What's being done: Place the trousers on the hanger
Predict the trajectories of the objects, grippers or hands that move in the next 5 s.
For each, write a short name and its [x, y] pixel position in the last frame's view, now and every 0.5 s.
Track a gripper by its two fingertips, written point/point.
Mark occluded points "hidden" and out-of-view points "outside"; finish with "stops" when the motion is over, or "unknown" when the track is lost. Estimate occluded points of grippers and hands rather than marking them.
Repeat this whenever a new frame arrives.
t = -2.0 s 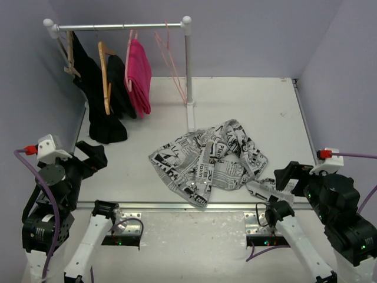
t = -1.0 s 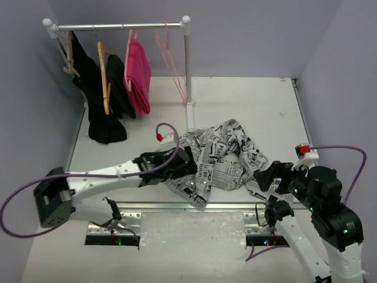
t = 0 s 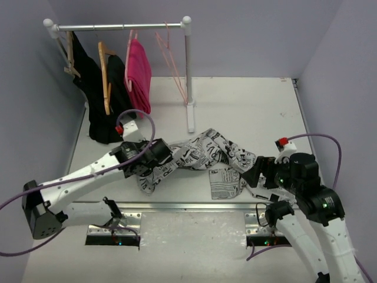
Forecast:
newspaper-print trousers: [206, 164] [200, 161] [201, 156] [198, 156] [188, 162] [177, 158] [172, 158] [183, 164] [187, 168] [187, 175] [187, 175]
robot's left gripper: [144, 155]/[144, 155] [135, 141]/[135, 141] [137, 137]/[137, 137] [137, 139]/[137, 139] [124, 146]/[124, 146] [103, 125]/[103, 125] [92, 135]/[92, 135] [107, 142]/[107, 142] [99, 141]/[100, 140] [98, 149]/[116, 136] [133, 175]/[155, 169]
robot's right gripper: [243, 175]/[261, 174] [230, 174]/[244, 175] [247, 146]/[247, 146] [243, 141]/[250, 141] [240, 177]/[257, 177] [243, 188]/[252, 189] [255, 173]/[267, 179] [242, 143]/[257, 146] [238, 183]/[251, 182] [253, 170]/[266, 175] [224, 158]/[238, 157]

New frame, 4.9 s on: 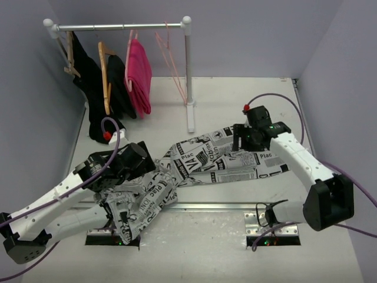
newspaper-print trousers: [187, 175] [187, 174] [191, 172] [210, 153] [214, 150] [215, 150] [218, 147] [216, 150] [211, 156] [205, 160] [202, 162]
robot's left gripper: [130, 172]/[152, 164] [123, 182]/[141, 167] [116, 173]/[134, 159] [124, 176]/[144, 166] [147, 181]/[167, 174] [153, 191]/[164, 187] [152, 172]/[152, 172] [122, 139]/[122, 139] [105, 133]/[106, 132] [97, 142]/[113, 128] [127, 170]/[146, 156]
robot's right gripper: [234, 150]/[249, 151] [180, 187]/[191, 180] [160, 185]/[160, 185] [201, 138]/[201, 138] [200, 150]/[215, 147] [211, 150]/[227, 146] [221, 168]/[237, 165] [228, 176]/[243, 171] [226, 180]/[239, 176] [229, 183]/[244, 178] [213, 165]/[226, 162]

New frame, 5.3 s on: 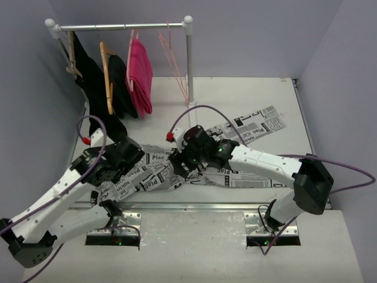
robot's left gripper: [121, 170]/[138, 153] [88, 138]/[98, 120] [89, 136]/[103, 121] [86, 136]/[100, 121] [82, 139]/[98, 125] [95, 155]/[111, 138] [116, 162]/[134, 147] [105, 167]/[118, 150] [110, 158]/[127, 144] [126, 149]/[145, 142] [128, 148]/[147, 142]
robot's right gripper: [176, 172]/[185, 161] [141, 191]/[141, 176] [130, 198]/[128, 185] [126, 190]/[126, 190] [125, 155]/[125, 155] [132, 153]/[137, 143] [190, 128]/[205, 122] [240, 126]/[257, 128] [270, 107]/[286, 111] [261, 113]/[277, 115] [262, 116]/[263, 116]

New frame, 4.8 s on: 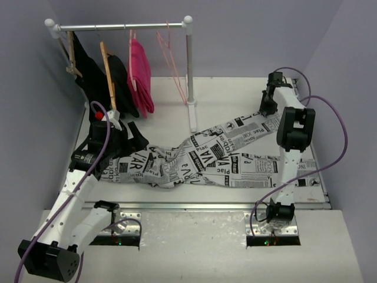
newspaper-print trousers: [204, 160] [203, 161] [203, 161] [205, 159] [209, 162] [205, 167] [202, 168] stops
robot's left gripper: [128, 148]/[147, 143] [129, 147]/[147, 142] [128, 148]/[146, 143] [127, 147]/[145, 142] [123, 148]/[142, 141] [118, 152]/[137, 143] [116, 152]/[135, 142] [103, 163]/[117, 147] [111, 180]/[123, 164] [111, 181]/[121, 165] [104, 181]/[114, 166]
robot's right gripper: [263, 113]/[267, 114] [259, 127]/[259, 127] [259, 119]/[259, 119] [282, 119]/[282, 119] [309, 117]/[309, 117] [310, 146]/[310, 146] [298, 144]/[319, 148] [256, 154]/[277, 155] [236, 164]/[255, 165] [225, 164]/[243, 163] [163, 183]/[167, 180]

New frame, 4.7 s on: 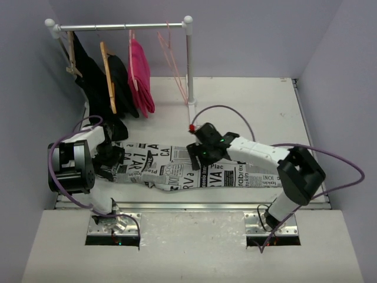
newspaper-print trousers: [200, 167] [200, 166] [200, 165] [199, 165] [197, 166] [191, 167] [182, 169] [179, 169] [179, 169] [179, 169] [183, 169]
robot's left gripper: [111, 181]/[120, 165] [100, 181]/[109, 165] [93, 181]/[103, 164] [123, 158]/[136, 148] [133, 165]/[133, 165] [99, 173]/[99, 173] [98, 171]/[98, 171] [105, 166]/[105, 166] [105, 165]/[105, 165] [106, 164]/[106, 164] [97, 141]/[113, 127]
robot's right gripper: [195, 168]/[205, 164] [171, 173]/[174, 172] [184, 173]/[198, 167] [207, 165]/[222, 161] [246, 159]/[265, 163] [261, 162]/[281, 169] [276, 157]/[293, 169] [284, 160]/[284, 160] [286, 161]/[292, 162] [266, 161]/[272, 163] [228, 159]/[239, 160]

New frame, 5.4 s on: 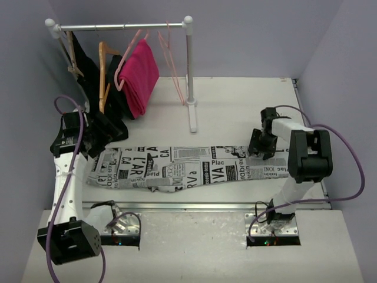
newspaper-print trousers: [192, 167] [199, 167] [196, 165] [188, 161] [180, 158] [184, 158] [191, 158] [197, 158] [191, 158] [184, 159] [180, 159]
robot's left gripper: [104, 147]/[120, 133] [97, 173]/[113, 159] [109, 174]/[118, 167] [112, 168]/[114, 165] [96, 143]/[98, 142] [85, 111]/[87, 110] [123, 97]/[125, 96] [202, 128]/[204, 128] [215, 134]/[218, 134] [148, 110]/[151, 109] [160, 111]/[162, 111]
robot's right gripper: [252, 156]/[264, 159] [239, 138]/[259, 140] [230, 143]/[247, 143] [229, 145]/[245, 145] [217, 168]/[236, 164] [180, 183]/[198, 175] [192, 174]/[212, 169] [240, 161]/[263, 163] [256, 164]/[281, 166] [257, 164]/[281, 165] [252, 161]/[276, 162]

